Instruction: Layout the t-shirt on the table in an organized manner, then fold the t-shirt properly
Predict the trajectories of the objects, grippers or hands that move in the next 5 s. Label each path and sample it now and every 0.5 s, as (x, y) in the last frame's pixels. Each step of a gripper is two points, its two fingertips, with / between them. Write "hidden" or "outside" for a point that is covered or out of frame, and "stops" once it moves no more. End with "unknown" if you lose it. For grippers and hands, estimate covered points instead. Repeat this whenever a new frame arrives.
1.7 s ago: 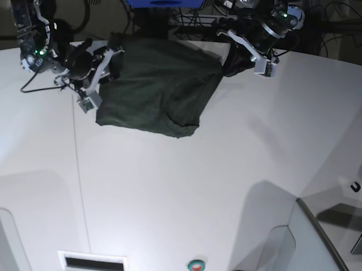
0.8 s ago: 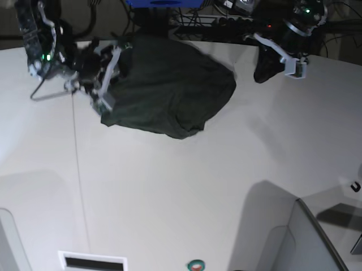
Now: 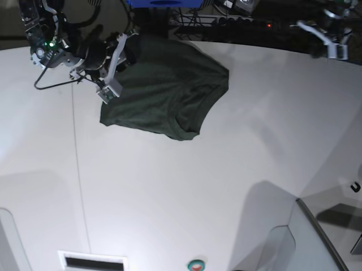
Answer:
dark green t-shirt: (163, 88) (162, 87) (159, 86) (155, 85) (152, 84) (150, 82) (150, 82) (150, 82) (146, 85) (143, 87) (143, 87)
robot's left gripper: (312, 56)/(312, 56) (317, 50)/(317, 50) (317, 52)/(317, 52) (316, 51)/(316, 51) (315, 48)/(315, 48) (315, 48)/(315, 48) (315, 48)/(315, 48) (314, 47)/(314, 47) (314, 47)/(314, 47) (257, 45)/(257, 45) (166, 54)/(166, 54)
robot's right gripper: (140, 63)/(131, 68) (139, 56)/(131, 60) (133, 64)/(125, 68) (140, 51)/(140, 52) (116, 59)/(115, 59) (111, 128)/(102, 131) (108, 131)/(107, 131) (105, 137)/(104, 138) (103, 130)/(102, 131) (85, 138)/(84, 139) (74, 89)/(73, 90)

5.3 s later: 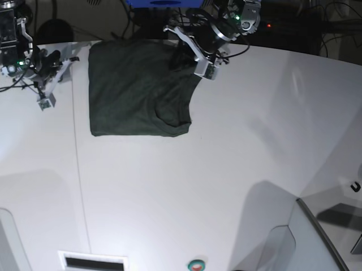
dark green t-shirt: (143, 87) (146, 98) (148, 107) (148, 107) (148, 107) (146, 113) stops
robot's left gripper: (171, 68)/(171, 68) (188, 97)/(188, 97) (172, 173)/(172, 173) (164, 100)/(164, 100) (185, 86)/(185, 86) (183, 124)/(183, 124) (181, 143)/(181, 143) (203, 87)/(203, 87) (227, 18)/(227, 18) outside outside
robot's right gripper: (66, 81)/(64, 81) (88, 64)/(86, 64) (77, 70)/(76, 70) (64, 134)/(63, 134) (89, 127)/(87, 127) (99, 96)/(98, 97) (97, 86)/(96, 87) (101, 78)/(100, 78) (93, 27)/(91, 28) outside outside

